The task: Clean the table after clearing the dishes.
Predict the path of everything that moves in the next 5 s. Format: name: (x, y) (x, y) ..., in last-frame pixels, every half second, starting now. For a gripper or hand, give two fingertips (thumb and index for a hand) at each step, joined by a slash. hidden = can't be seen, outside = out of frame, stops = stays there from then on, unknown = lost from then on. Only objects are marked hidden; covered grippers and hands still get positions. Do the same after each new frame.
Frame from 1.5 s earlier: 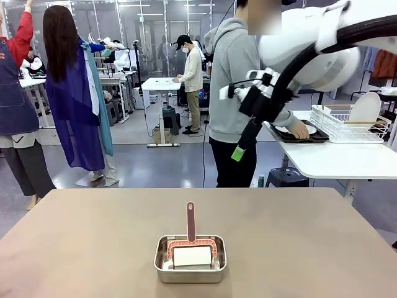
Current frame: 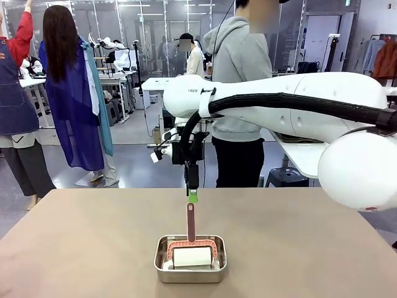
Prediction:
pink lint roller: (192, 246) (192, 246) (192, 246) (192, 245) (192, 245) (192, 244) (208, 232) (235, 211) (259, 217) (257, 224) (258, 221)
dark gray dishcloth: hidden hidden (297, 88) hidden hidden hidden hidden hidden hidden (289, 99) (294, 100)
hand on the left: outside outside outside outside outside outside outside (322, 101)/(323, 106) outside (295, 118)/(290, 123) (295, 100)/(293, 106)
robot's right gripper: (191, 197)/(193, 203) (189, 204)/(191, 209) (187, 212)/(189, 217) (187, 218)/(189, 223) (187, 226)/(188, 229) (191, 226)/(192, 228) (193, 220)/(193, 221) (230, 190)/(229, 191) (276, 209)/(272, 208) (273, 212)/(270, 208) (273, 212)/(270, 209)

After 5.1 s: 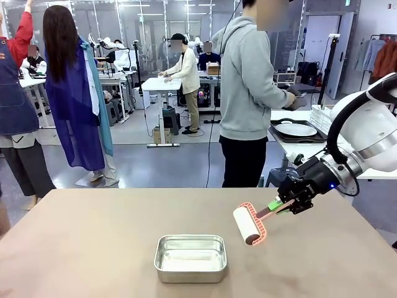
pink lint roller: (258, 220) (258, 224) (259, 227) (278, 228) (303, 227) (329, 222) (351, 207) (358, 194) (357, 198) (357, 196) (326, 173)
white plate: (296, 129) (296, 129) (296, 129) (296, 129) (296, 129) (296, 129) (296, 129) (296, 129) (295, 127) (293, 123) (299, 117)
dark gray dishcloth: (295, 100) (295, 97) (295, 94) (294, 94) (287, 98) (281, 101) (279, 101) hidden hidden (290, 107) (292, 107)
hand on the left: (295, 97)/(293, 102) (293, 95)/(292, 100) (292, 92)/(290, 98) (292, 92)/(289, 97) (306, 85)/(306, 89) (319, 91)/(320, 95) (312, 103)/(312, 108) (299, 116)/(297, 121) (302, 126)/(299, 131) (296, 120)/(294, 125) (298, 114)/(297, 119)
robot's right gripper: (273, 213)/(270, 209) (272, 215)/(269, 211) (267, 224)/(263, 219) (295, 224)/(291, 219) (319, 220)/(314, 216) (345, 214)/(338, 211) (364, 195)/(357, 193) (373, 183)/(365, 180) (371, 186)/(364, 184) (371, 185)/(364, 183) (348, 167)/(342, 166)

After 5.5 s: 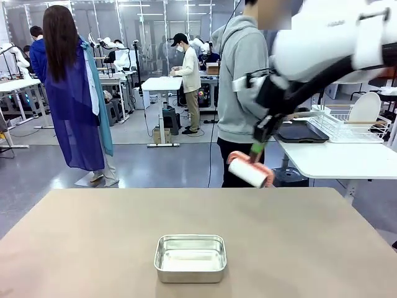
pink lint roller: (252, 163) (208, 191) (209, 189) (196, 215) (190, 230) (189, 240) (192, 241) stops
white plate: (303, 114) (301, 115) (298, 110) hidden hidden hidden hidden hidden (357, 113) stops
dark gray dishcloth: (299, 110) hidden hidden (287, 110) (287, 107) hidden hidden hidden hidden hidden hidden
hand on the left: (296, 114)/(294, 118) (297, 113)/(295, 117) (295, 107)/(293, 112) outside outside outside outside (270, 151)/(265, 156) (264, 150)/(259, 155) (268, 150)/(263, 155) (252, 151)/(246, 156)
robot's right gripper: (256, 149)/(252, 152) (210, 174)/(210, 178) (211, 173)/(211, 177) (196, 193)/(196, 198) (192, 210)/(193, 213) (189, 221)/(188, 224) (194, 221)/(193, 225) (196, 211)/(196, 221) (196, 204)/(195, 216) stops

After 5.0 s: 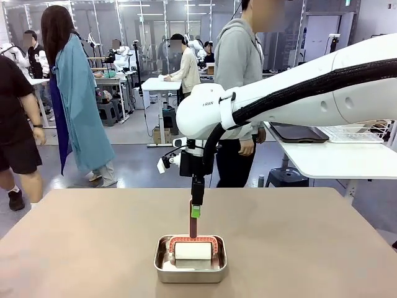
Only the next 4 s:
hand on the left: (252, 151)/(246, 156) outside (163, 162)/(160, 167) (166, 163)/(164, 168) (163, 168)/(161, 173) (158, 175)/(156, 180) (155, 180)/(153, 185) (156, 182)/(154, 187) (158, 182)/(156, 188)
hand on the right: (258, 139)/(260, 143) (250, 147)/(251, 151) (227, 156)/(230, 161) (223, 167)/(225, 172) (222, 173)/(223, 178) (221, 177)/(223, 182) (220, 181)/(222, 186) stops
robot's right gripper: (196, 204)/(195, 217) (199, 203)/(197, 213) (229, 185)/(223, 179) (249, 191)/(244, 175) (323, 204)/(319, 186) (387, 221)/(384, 200) outside outside outside

